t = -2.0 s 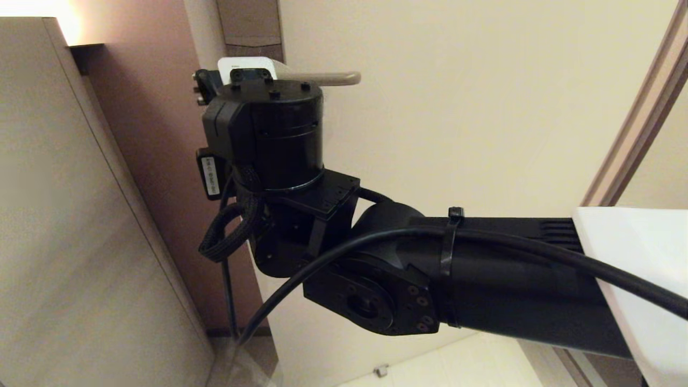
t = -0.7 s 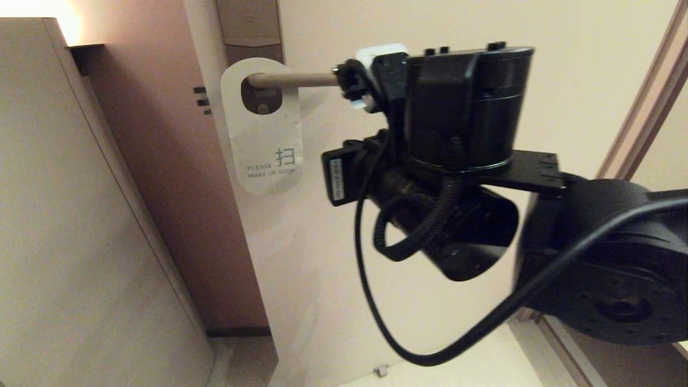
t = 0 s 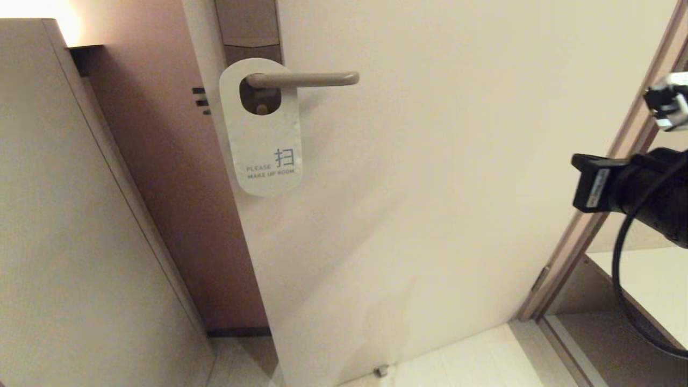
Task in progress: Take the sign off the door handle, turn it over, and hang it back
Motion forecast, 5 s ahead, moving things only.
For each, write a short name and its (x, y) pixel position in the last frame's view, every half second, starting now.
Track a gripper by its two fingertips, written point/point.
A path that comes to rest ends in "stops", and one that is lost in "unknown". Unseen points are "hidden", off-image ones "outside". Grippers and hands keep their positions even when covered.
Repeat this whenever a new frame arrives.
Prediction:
robot's right gripper: (569, 155)/(571, 155) (669, 236)/(671, 236) outside outside outside stops

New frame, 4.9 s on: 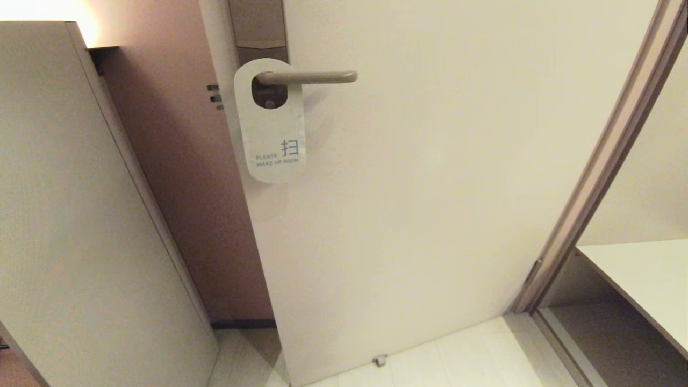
robot's left gripper: outside outside outside outside outside outside (75, 88)/(76, 88) (182, 121)/(182, 121) (251, 156)/(252, 156) (250, 159)/(250, 159) (220, 160)/(221, 161)

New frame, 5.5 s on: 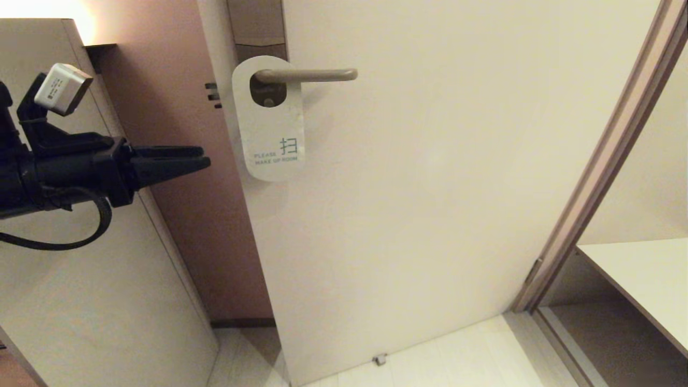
robot's left gripper: (198, 155)/(204, 163) (216, 140)/(224, 155) (235, 132)/(243, 147) (247, 136)/(255, 151) (257, 132)/(267, 148) (274, 132)/(283, 148) (282, 130)/(292, 146) (288, 131)/(298, 148) (286, 131)/(299, 147) (284, 130)/(299, 146) (285, 129)/(294, 139)

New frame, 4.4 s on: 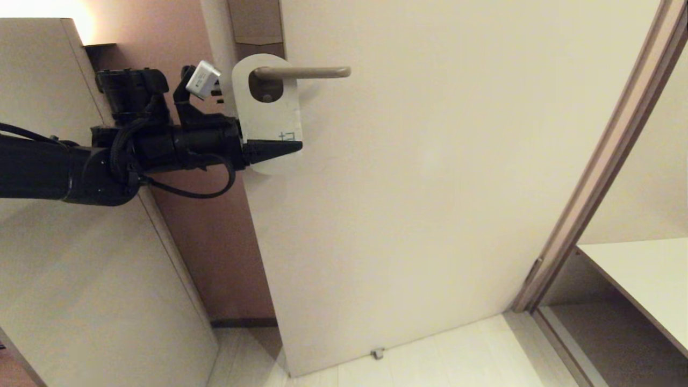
white door hanger sign: (268, 114) (267, 113) (268, 115) (264, 113) (264, 109) (265, 104) (277, 105) (295, 114) (304, 110) (313, 107) (321, 104)
robot's left gripper: (284, 130)/(299, 146) (284, 129)/(295, 141) (286, 133)/(287, 133) (279, 132)/(280, 132) (277, 121)/(278, 121) (282, 122)/(283, 122) (290, 121)/(291, 121) (307, 130)/(309, 130) (318, 129)/(319, 129) (325, 128)/(326, 128) (330, 121)/(332, 122)

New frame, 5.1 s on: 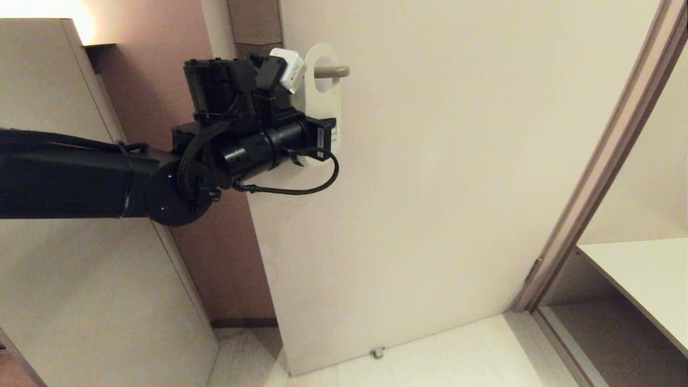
white door hanger sign: (323, 104) (329, 104) (335, 103) (346, 104) (361, 106) (379, 110) (385, 120) (367, 138) (338, 141) (310, 144) (307, 148)
robot's left gripper: (331, 121)/(332, 121) (335, 121)/(336, 122) (340, 117)/(342, 117) (350, 119)/(352, 119) (364, 120)/(366, 121) (390, 134)/(392, 135) (400, 134)/(402, 135) (379, 175)/(381, 176) (358, 181)/(359, 182) (328, 179)/(329, 180) (331, 180)/(332, 181)

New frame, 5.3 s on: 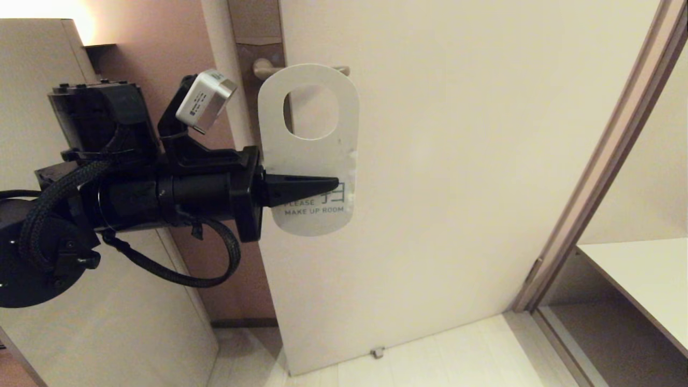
white door hanger sign: (310, 149) (307, 147) (305, 143) (309, 146) (314, 147) (316, 148) (325, 146) stops
robot's left gripper: (332, 181)/(332, 183) (329, 178)/(330, 179) (328, 176)/(329, 177) (333, 179)/(333, 180) (337, 181)/(338, 182) (339, 181)/(340, 183) (347, 181)/(348, 182) stops
robot's right gripper: outside outside (635, 200)/(636, 199) (538, 214)/(538, 213) (444, 216)/(444, 215) (406, 216)/(406, 215) (394, 215)/(395, 214) (388, 216)/(388, 215) (384, 218)/(384, 217) (377, 234)/(381, 207) (359, 242)/(367, 198)

